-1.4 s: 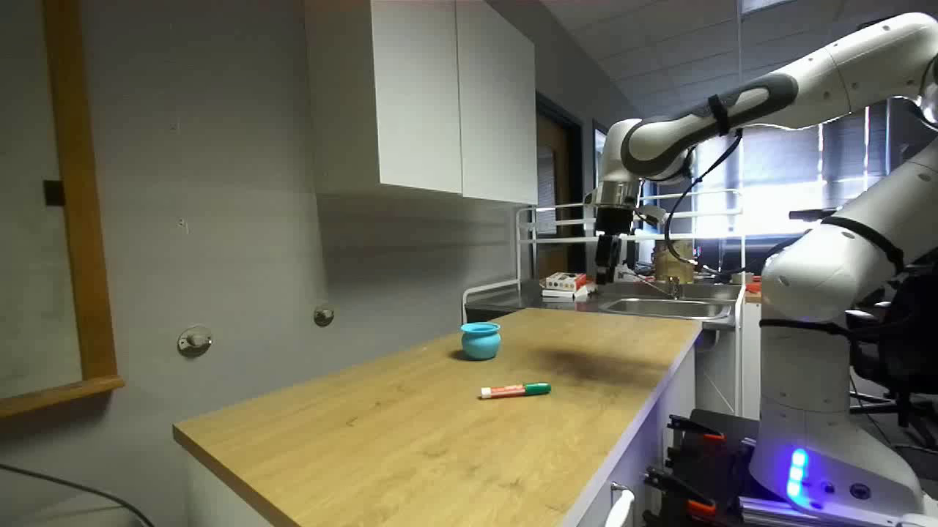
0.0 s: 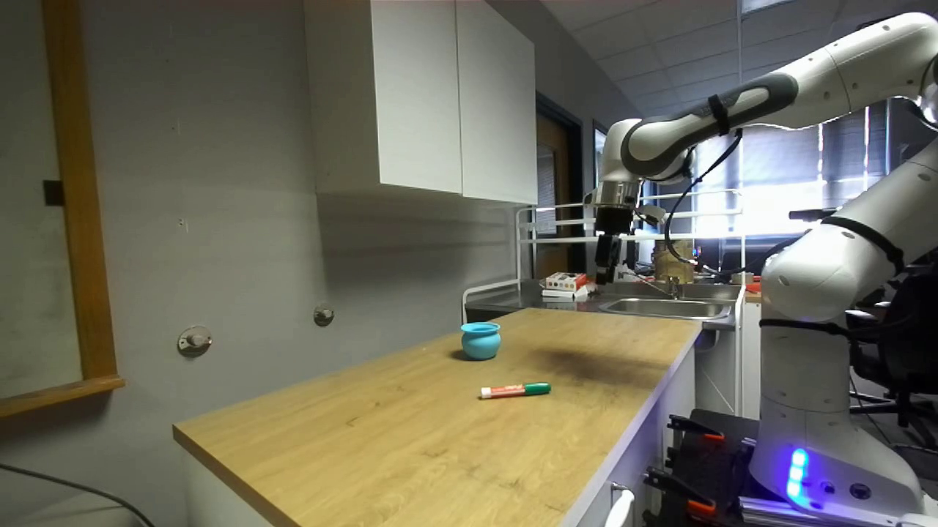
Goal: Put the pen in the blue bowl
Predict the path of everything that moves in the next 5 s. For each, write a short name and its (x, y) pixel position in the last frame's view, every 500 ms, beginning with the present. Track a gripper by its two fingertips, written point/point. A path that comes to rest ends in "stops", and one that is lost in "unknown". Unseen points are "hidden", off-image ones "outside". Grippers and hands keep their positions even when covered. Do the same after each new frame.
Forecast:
marker pen with green cap: (516, 391) (516, 391) (516, 391) (516, 391) (516, 391) (516, 391) (515, 389) (511, 381) (504, 359) (491, 319) (478, 280)
gripper: (608, 281)/(601, 284) (598, 283)/(593, 288) (568, 298)/(572, 310) (536, 322)/(549, 336) (512, 347)/(531, 360) (503, 375)/(522, 386) (496, 385)/(509, 393) (496, 383)/(500, 386) (491, 361)/(493, 365) (474, 316)/(473, 321) (469, 272)/(465, 276)

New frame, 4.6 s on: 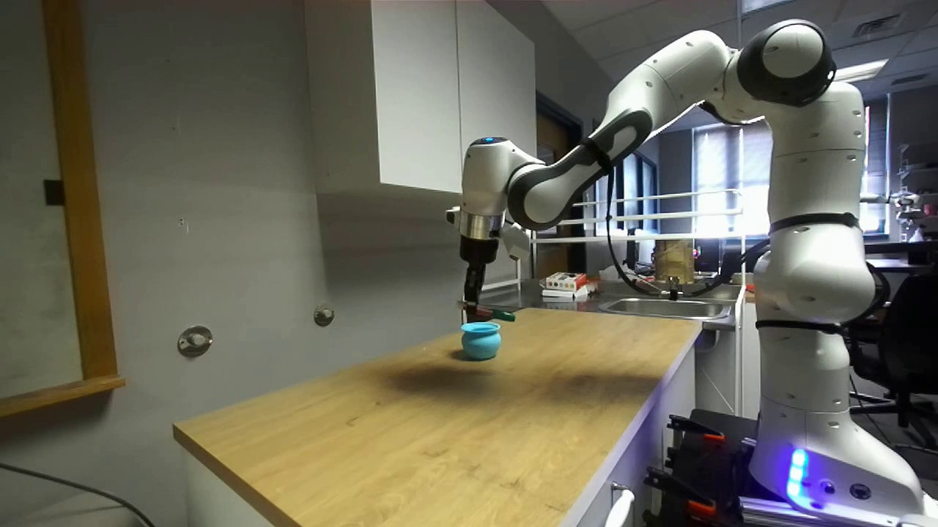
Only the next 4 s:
marker pen with green cap: (488, 310) (476, 275) (468, 270) (465, 295) (467, 301) (470, 315) (468, 323) (471, 326) (473, 329)
gripper: (473, 307)/(471, 311) (467, 265)/(463, 269) (459, 257)/(454, 260) (460, 283)/(454, 286) (461, 288)/(455, 291) (463, 302)/(458, 305) (464, 304)/(454, 309) (470, 299)/(447, 313) (471, 306)/(448, 321)

